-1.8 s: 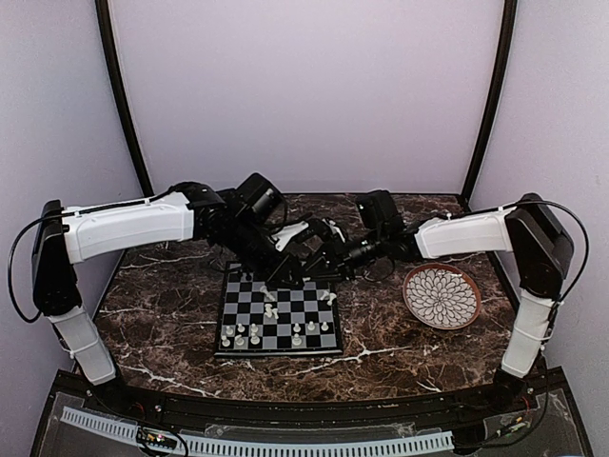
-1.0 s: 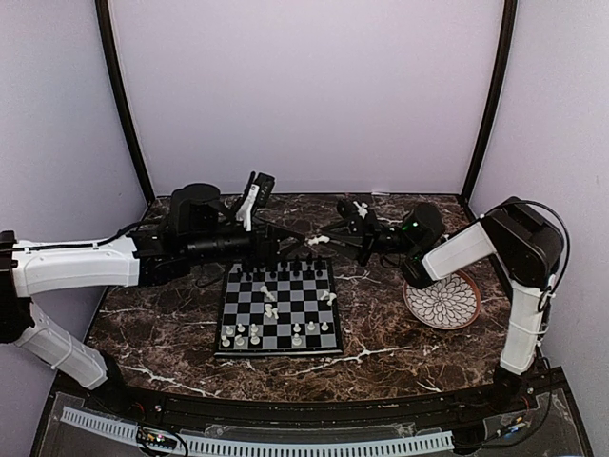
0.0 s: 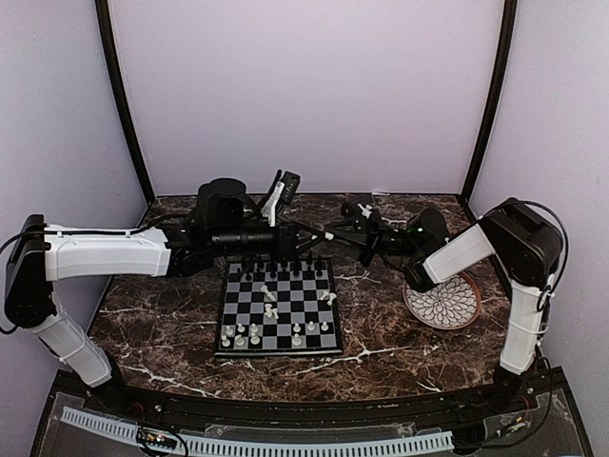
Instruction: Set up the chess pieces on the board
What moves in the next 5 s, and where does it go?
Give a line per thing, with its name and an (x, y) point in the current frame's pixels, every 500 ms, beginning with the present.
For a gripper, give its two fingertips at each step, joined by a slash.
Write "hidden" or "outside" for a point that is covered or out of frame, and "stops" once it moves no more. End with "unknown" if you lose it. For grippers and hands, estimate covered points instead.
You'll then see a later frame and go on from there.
white chess queen: (326, 235) (324, 237) (293, 244) (280, 272) (273, 306) (264, 331) (267, 336) stops
robot's left gripper: (321, 236)/(324, 237) (316, 236)/(319, 237) (283, 235)/(286, 236) (274, 272)/(277, 274) (272, 307)/(276, 309) (261, 331)/(265, 333) (266, 333)/(270, 335) (264, 337)/(268, 339) (266, 336)/(270, 339) (268, 326)/(278, 330) (251, 253)/(267, 255)
robot's right gripper: (326, 230)/(324, 236) (329, 226)/(326, 237) (336, 202)/(337, 214) (371, 258)/(384, 262) (362, 287)/(376, 288) (358, 287)/(372, 288) (357, 287)/(371, 287) (357, 287)/(371, 287) (357, 287)/(371, 287) (356, 288)/(371, 288) (353, 281)/(366, 280)

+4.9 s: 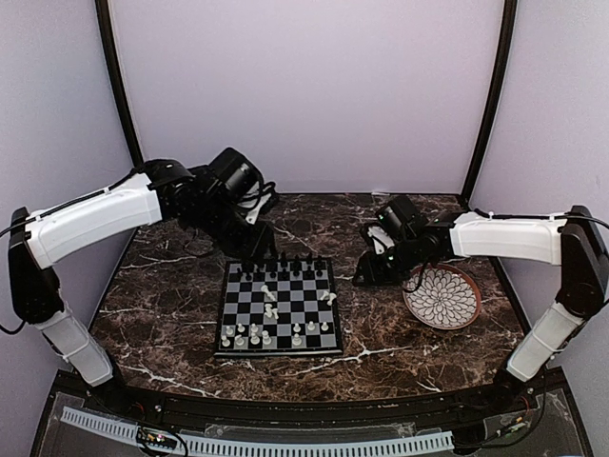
white chess king: (268, 293) (268, 293) (268, 293) (268, 293) (268, 293) (267, 293) (267, 291) (269, 285) (273, 277) (283, 267) (287, 266)
robot's left gripper: (260, 257)/(275, 260) (249, 283)/(262, 284) (255, 291)/(268, 291) (263, 278)/(272, 284) (267, 279)/(272, 289) (268, 282)/(274, 293) (259, 289)/(266, 301) (261, 295)/(263, 299) (268, 277)/(270, 279) (280, 269)/(282, 270) (285, 269)/(287, 271)
robot's right gripper: (353, 283)/(367, 282) (345, 279)/(358, 277) (334, 287)/(347, 284) (337, 289)/(350, 286) (348, 298)/(361, 295) (351, 301)/(364, 298) (349, 303)/(361, 300) (347, 304)/(359, 301) (331, 286)/(343, 283) (301, 278)/(313, 279) (291, 260)/(300, 269)

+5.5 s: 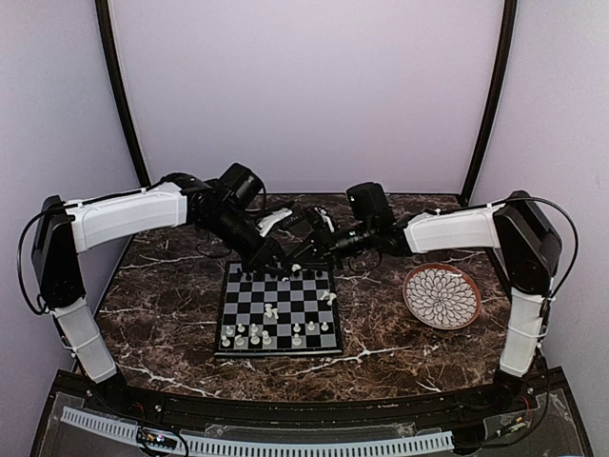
white chess king: (292, 271) (296, 279) (303, 302) (312, 314) (318, 316) (320, 317) (318, 316) (315, 307) (311, 298) (323, 275) (324, 273)
robot's left gripper: (288, 273)/(290, 274) (289, 272)/(290, 273) (284, 273)/(289, 276) (301, 302)/(311, 310) (304, 304)/(319, 310) (309, 309)/(323, 314) (315, 313)/(324, 317) (304, 315)/(308, 316) (309, 300)/(312, 302) (321, 275)/(324, 277) (323, 275)/(326, 277)
robot's right gripper: (288, 262)/(291, 265) (290, 264)/(294, 270) (298, 265)/(302, 268) (340, 262)/(347, 264) (351, 273)/(358, 275) (355, 278)/(363, 281) (357, 279)/(365, 281) (356, 275)/(364, 278) (353, 272)/(362, 275) (334, 268)/(342, 276) (323, 262)/(328, 272)

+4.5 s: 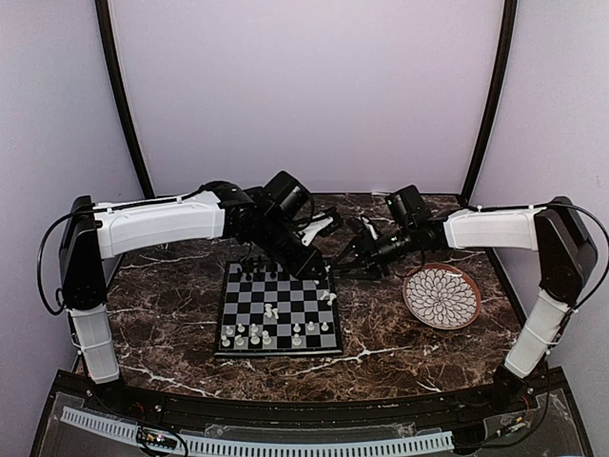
white chess king: (324, 273) (324, 273) (324, 272) (323, 271) (304, 288) (287, 311) (284, 330) (286, 336) stops
robot's left gripper: (321, 275)/(324, 277) (323, 275)/(326, 277) (322, 273)/(325, 275) (307, 265)/(317, 272) (242, 237)/(263, 245) (234, 236)/(256, 243) (232, 239)/(253, 245) (233, 241)/(254, 246) (233, 242)/(254, 247) stops
robot's right gripper: (333, 266)/(341, 275) (323, 262)/(328, 272) (324, 266)/(325, 269) (323, 260)/(325, 261) (304, 266)/(307, 266) (277, 316)/(279, 314) (275, 325)/(277, 322) (279, 333)/(280, 330) (275, 335)/(277, 332) (275, 337)/(278, 332) (280, 340)/(283, 335)

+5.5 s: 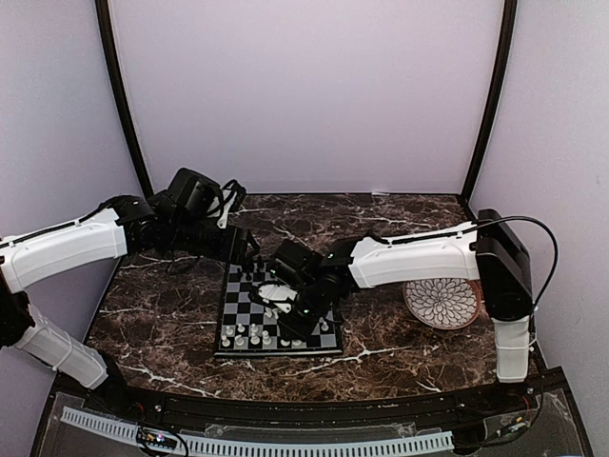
white chess knight: hidden hidden hidden hidden (331, 298) (331, 298) (331, 298) (331, 300) (334, 303) (318, 291) (314, 303)
robot's left gripper: (237, 246)/(258, 250) (238, 247)/(259, 251) (237, 249)/(258, 253) (237, 251)/(258, 255) (238, 266)/(255, 270) (249, 281)/(265, 284) (253, 280)/(269, 283) stops
robot's right gripper: (284, 339)/(287, 334) (281, 335)/(283, 330) (281, 337)/(284, 332) (281, 341)/(287, 331) (293, 292)/(302, 283) (330, 291)/(340, 286) (326, 299)/(340, 293) (328, 301)/(336, 297) (331, 301)/(335, 299) (312, 295)/(316, 292) (309, 306)/(314, 302)

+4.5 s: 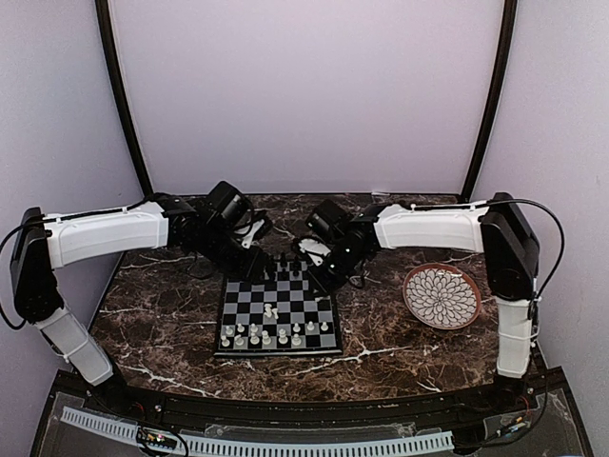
white chess knight: (318, 291) (314, 303) hidden hidden hidden (293, 294) (287, 289) (283, 290) (284, 290) (286, 287) (285, 283)
robot's left gripper: (257, 278)/(273, 282) (256, 278)/(272, 282) (256, 278)/(272, 282) (257, 279)/(273, 282) (259, 279)/(274, 281) (278, 277)/(287, 272) (283, 285)/(289, 279) (284, 289)/(288, 284) (287, 290)/(290, 287) (288, 289)/(293, 284) (290, 285)/(293, 280)
robot's right gripper: (312, 295)/(316, 292) (309, 306)/(314, 302) (309, 313)/(317, 305) (319, 311)/(322, 307) (322, 310)/(324, 308) (299, 300)/(301, 298) (294, 298)/(296, 296) (287, 297)/(289, 295) (290, 298)/(292, 296) (292, 294)/(294, 291) (290, 291)/(292, 289)

